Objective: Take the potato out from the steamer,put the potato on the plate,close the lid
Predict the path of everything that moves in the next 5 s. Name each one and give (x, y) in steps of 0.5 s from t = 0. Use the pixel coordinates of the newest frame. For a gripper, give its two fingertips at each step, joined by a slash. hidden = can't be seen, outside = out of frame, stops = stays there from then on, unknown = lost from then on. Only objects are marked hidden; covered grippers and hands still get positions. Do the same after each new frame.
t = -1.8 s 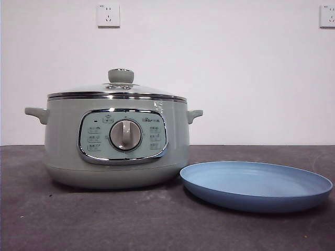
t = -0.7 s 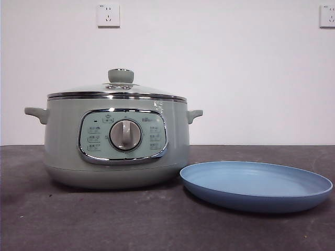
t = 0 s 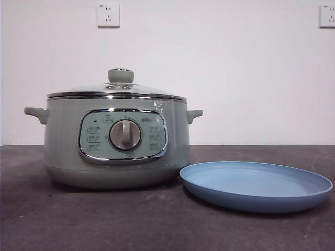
glass steamer lid with knob: (117, 88) (117, 88) (117, 88) (117, 88) (117, 88) (117, 88) (117, 88) (116, 86) (81, 35) hidden hidden
left gripper: outside outside outside (40, 14)/(65, 0) (78, 37)/(109, 20) (101, 69)/(133, 58) (109, 82)/(136, 79) (108, 77)/(131, 76) outside outside outside
right gripper: outside outside outside outside outside outside outside outside (262, 0)/(280, 5) (189, 0)/(217, 25) (111, 19)/(155, 56)

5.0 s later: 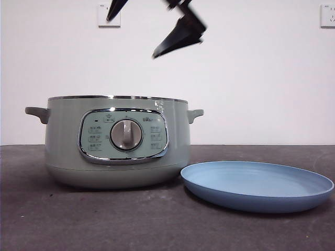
glass steamer lid with knob: hidden hidden hidden hidden hidden hidden hidden hidden (61, 7) (99, 43) (115, 77)
orange-brown potato: hidden hidden hidden hidden (211, 9) (242, 61) (253, 142) (257, 159) (261, 174) stops
left gripper: outside outside outside outside outside outside outside outside outside (87, 27)/(113, 25) (106, 65)/(130, 63)
right gripper: (108, 20)/(153, 57) (102, 82)/(150, 98) (103, 122)/(145, 126) (109, 113)/(135, 115) (169, 26)/(197, 27) (219, 56)/(257, 43) (229, 134)/(268, 126) (233, 150)/(273, 144) (235, 159)/(277, 156) (233, 114)/(284, 123) (253, 32)/(302, 51)

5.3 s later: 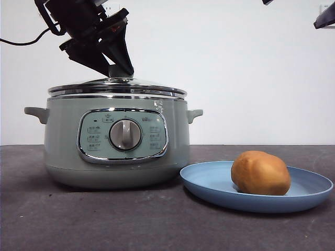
left gripper: (109, 77)/(133, 74) (111, 80)/(135, 78) (102, 65)/(132, 59) (82, 7)/(113, 0) outside outside outside outside outside outside outside
right gripper: (265, 5)/(315, 27) (266, 5)/(316, 27) (267, 9)/(317, 35) (270, 12)/(308, 48) (285, 22)/(296, 37) (288, 27)/(293, 33) stops

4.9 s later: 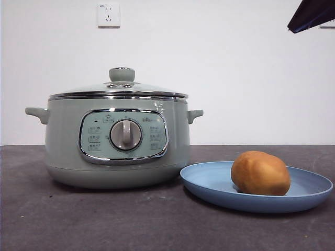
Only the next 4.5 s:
right gripper: (288, 28)/(293, 32) (288, 28)/(293, 32) (310, 16)/(314, 20) outside outside outside outside outside outside outside

